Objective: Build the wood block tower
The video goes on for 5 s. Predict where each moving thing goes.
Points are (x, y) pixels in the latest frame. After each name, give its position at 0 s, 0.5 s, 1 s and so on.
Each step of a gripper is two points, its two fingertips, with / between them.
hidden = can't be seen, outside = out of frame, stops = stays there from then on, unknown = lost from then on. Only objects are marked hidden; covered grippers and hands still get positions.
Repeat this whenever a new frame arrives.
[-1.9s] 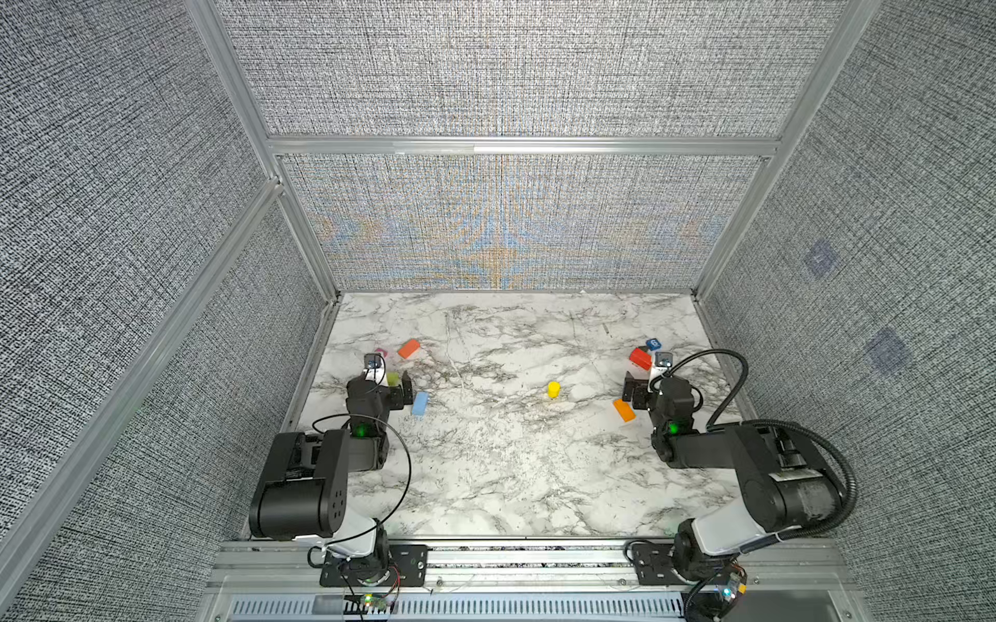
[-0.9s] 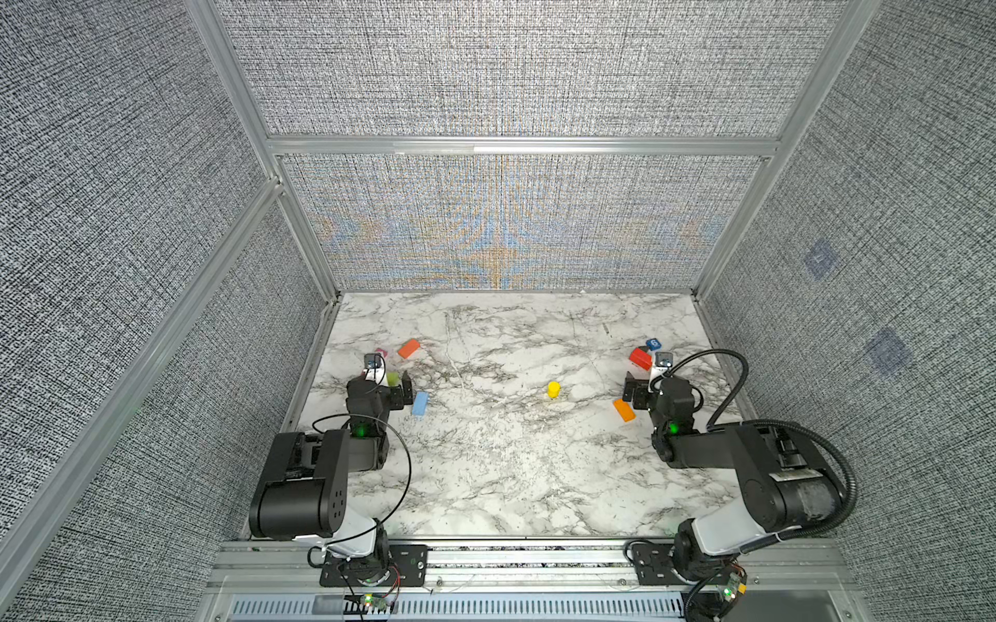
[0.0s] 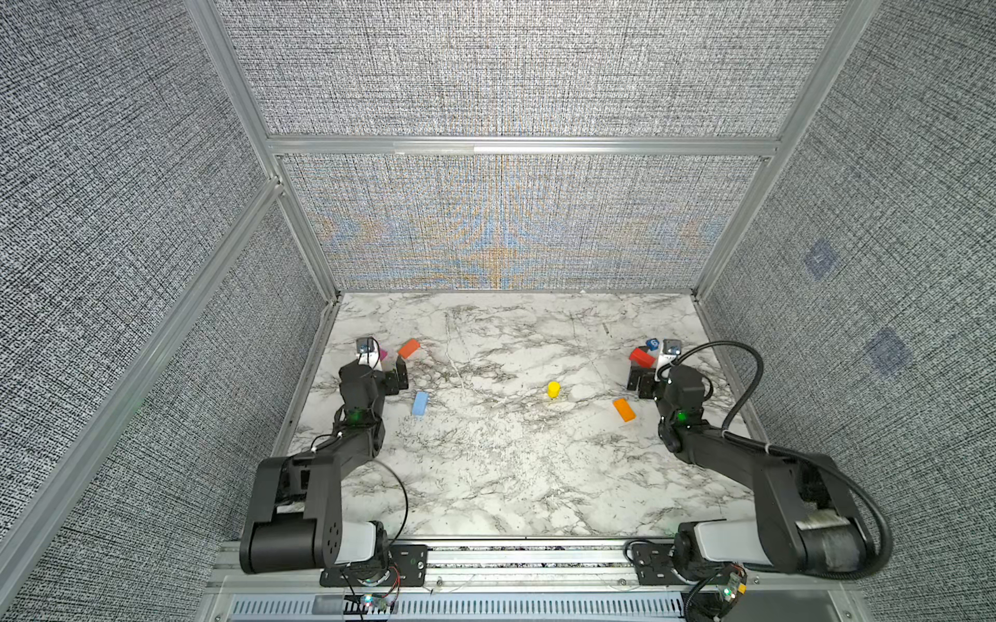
orange rectangular block: (624, 409) (624, 409) (624, 409) (624, 409) (624, 409) (624, 408) (623, 406) (600, 397) (562, 403) (530, 418) (529, 417)
robot's left gripper: (359, 360)/(399, 356) (368, 332)/(410, 327) (397, 373)/(437, 366) (404, 393)/(444, 385) (413, 391)/(451, 384) (415, 390)/(454, 384) (411, 392)/(450, 384) (393, 394)/(435, 384) (378, 419)/(421, 405) stops
robot's right gripper: (634, 360)/(674, 363) (638, 347)/(673, 352) (625, 398)/(655, 402) (620, 410)/(645, 413) (617, 407)/(639, 409) (615, 408)/(634, 410) (619, 410)/(630, 411) (602, 393)/(613, 392) (544, 404)/(555, 402) (525, 419)/(535, 418) (519, 419)/(536, 416)

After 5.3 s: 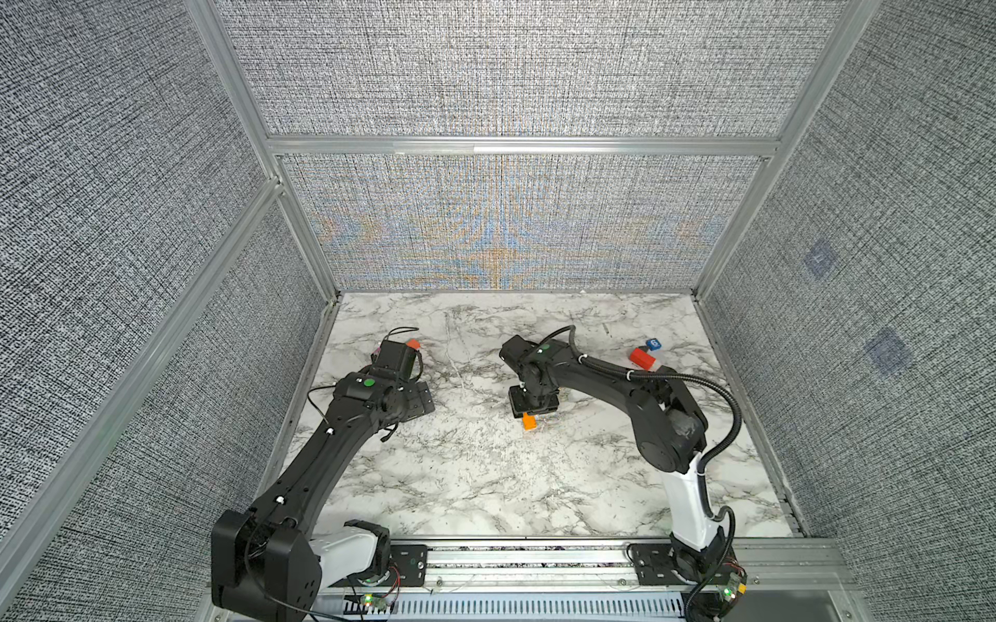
small yellow block: hidden (552, 389) (553, 389) (554, 388) (554, 387) (550, 390) (539, 399) (529, 409) stops
robot's right gripper: (517, 415)/(539, 411) (543, 382)/(566, 378) (548, 389)/(569, 386) (549, 388)/(566, 386) (552, 387)/(561, 386) (544, 387)/(554, 385) (533, 399)/(543, 396) (526, 408)/(536, 405) (525, 413)/(535, 410) (521, 415)/(536, 410) (524, 408)/(546, 402)

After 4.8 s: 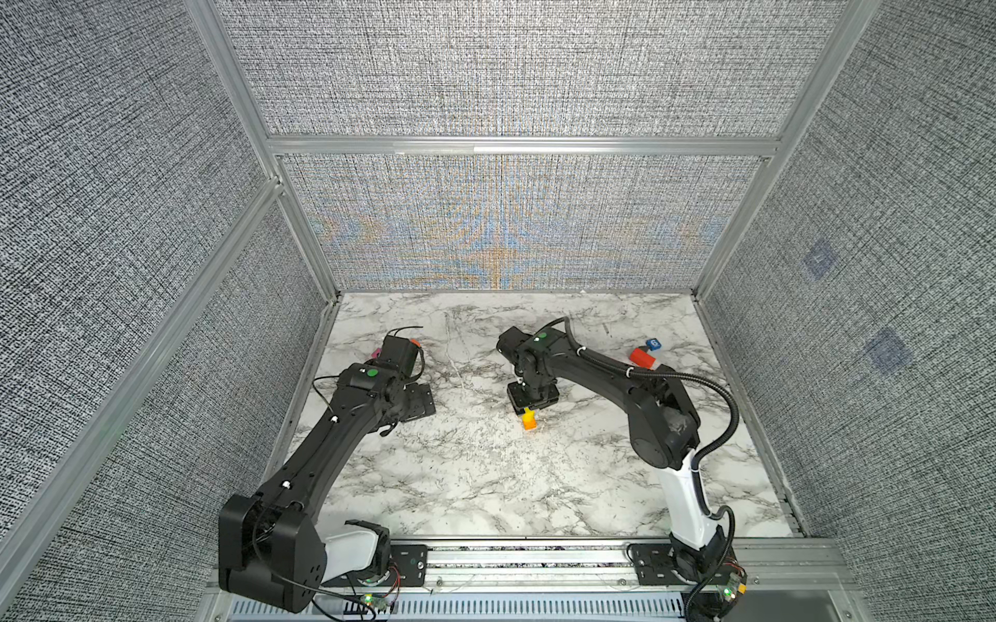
light blue rectangular block: hidden (420, 403) (420, 403) (420, 403) (420, 403) (420, 401) (441, 392) (481, 393) (513, 398) (524, 401) (525, 401)
robot's left gripper: (383, 420)/(425, 407) (398, 397)/(430, 392) (400, 406)/(432, 405) (407, 402)/(432, 402) (414, 405)/(432, 406) (416, 403)/(427, 404) (434, 392)/(446, 389) (476, 394)/(488, 392) (509, 399)/(522, 397) (518, 403)/(529, 401) (522, 405)/(533, 402)
robot's right gripper: (519, 413)/(540, 407) (533, 404)/(555, 397) (547, 403)/(582, 395) (564, 407)/(599, 400) (569, 411)/(603, 405) (569, 411)/(602, 406) (575, 409)/(610, 409) (589, 413)/(623, 421) (598, 414)/(630, 426) stops

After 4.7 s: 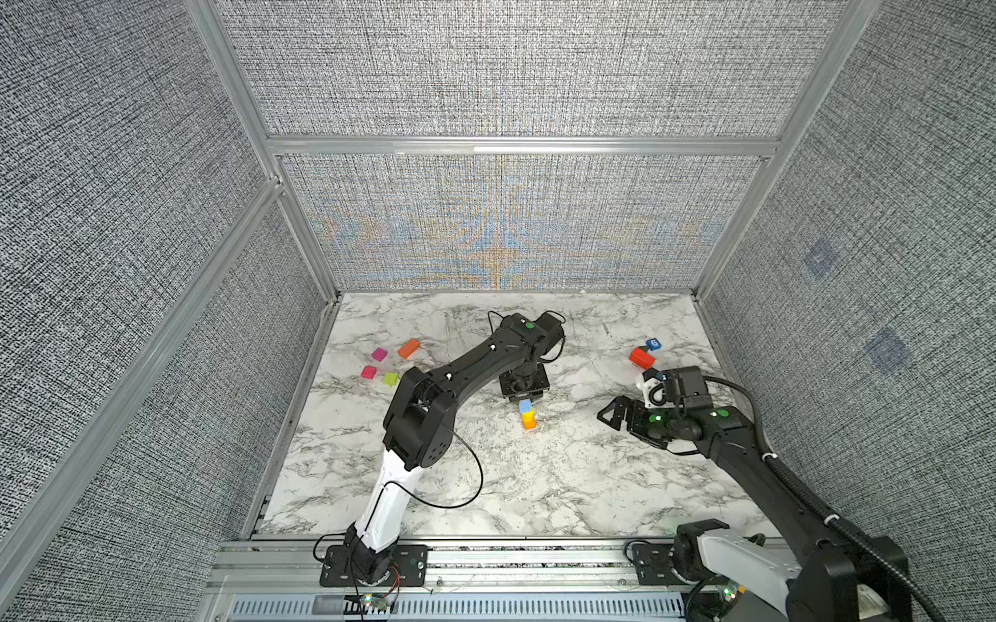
robot's left gripper: (519, 403)/(531, 401) (521, 409)/(533, 407) (523, 409)/(535, 407) (524, 410)/(535, 408) (523, 411)/(536, 408) (518, 412)/(539, 408) (494, 393)/(535, 389) (455, 381)/(499, 378) (414, 377)/(461, 376) (390, 395)/(438, 394) (386, 402)/(435, 401)
robot's right gripper: (598, 416)/(629, 430) (598, 418)/(628, 432) (598, 418)/(628, 431) (598, 419)/(628, 432) (598, 419)/(628, 432) (598, 419)/(628, 432) (601, 411)/(634, 423) (623, 385)/(657, 400) (642, 334)/(676, 350) (642, 327)/(670, 344) (643, 332)/(666, 351)

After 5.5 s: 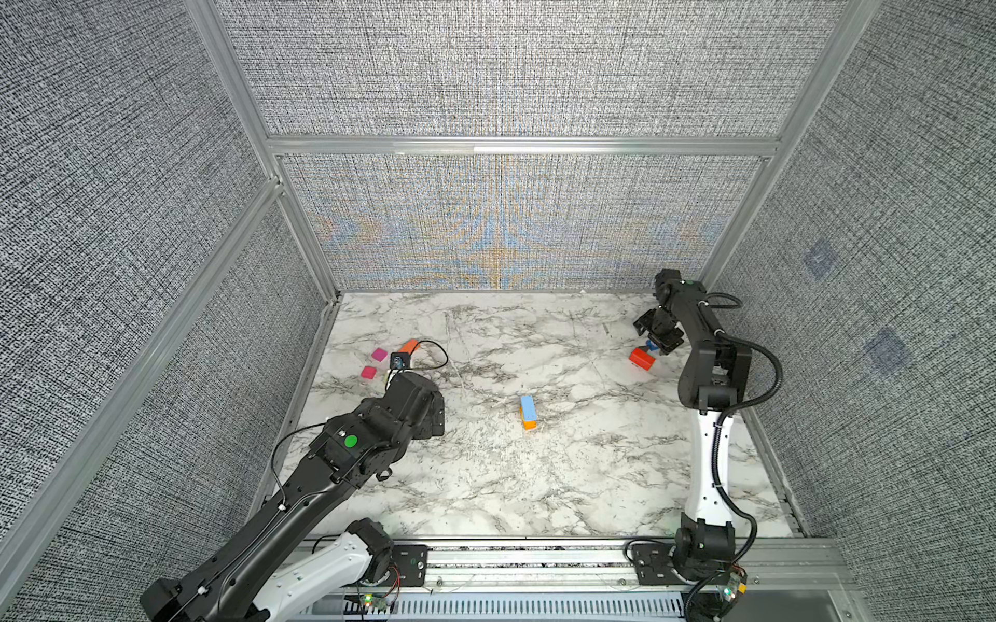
dark blue number cube: (654, 344) (654, 344) (654, 345) (655, 333) (643, 327) hidden hidden hidden hidden hidden hidden
robot's left gripper: (387, 406)/(435, 404) (388, 408)/(436, 407) (388, 408)/(436, 407) (393, 404)/(440, 402) (394, 414)/(442, 412) (399, 428)/(445, 423) (406, 430)/(450, 423) (407, 438)/(450, 430) stops
robot's right gripper: (643, 335)/(663, 353) (649, 341)/(662, 353) (652, 343)/(661, 351) (656, 332)/(666, 339) (620, 328)/(631, 332) (571, 348)/(584, 349) (544, 376)/(557, 375) (531, 389)/(544, 388) (522, 396)/(535, 395) stops

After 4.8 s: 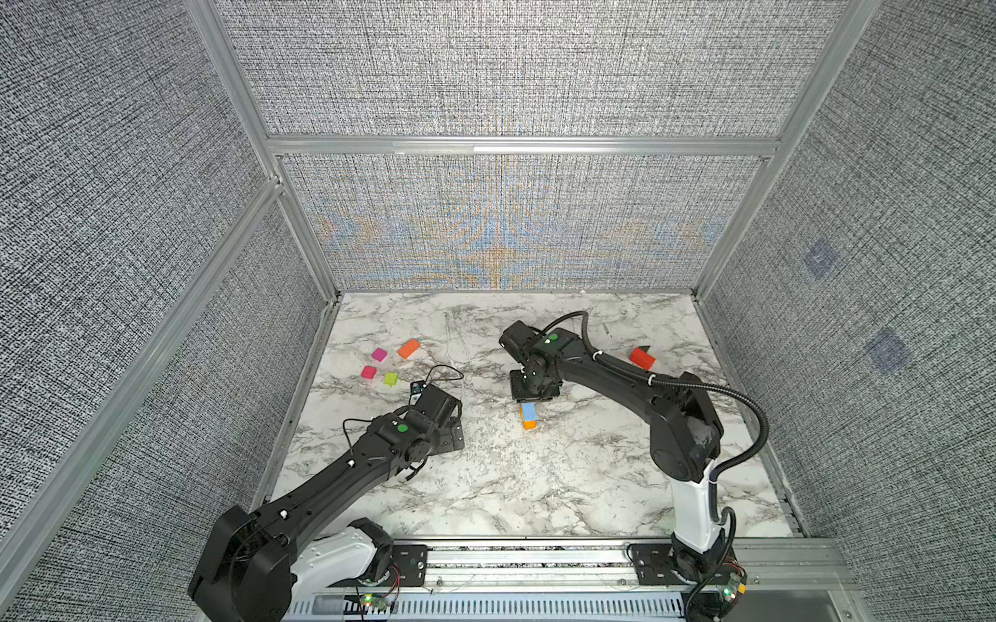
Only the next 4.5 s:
robot's left gripper: (414, 441)/(455, 433) (413, 441)/(454, 433) (413, 442)/(454, 433) (413, 441)/(454, 432) (400, 413)/(442, 402) (381, 385)/(409, 377) (375, 383)/(405, 377) (379, 383)/(409, 380) (378, 382)/(405, 379) (386, 378)/(401, 376)
robot's right gripper: (521, 398)/(533, 397) (521, 399)/(534, 398) (520, 401)/(535, 399) (517, 401)/(540, 399) (525, 397)/(550, 393) (547, 405)/(572, 400) (556, 419)/(584, 414) stops

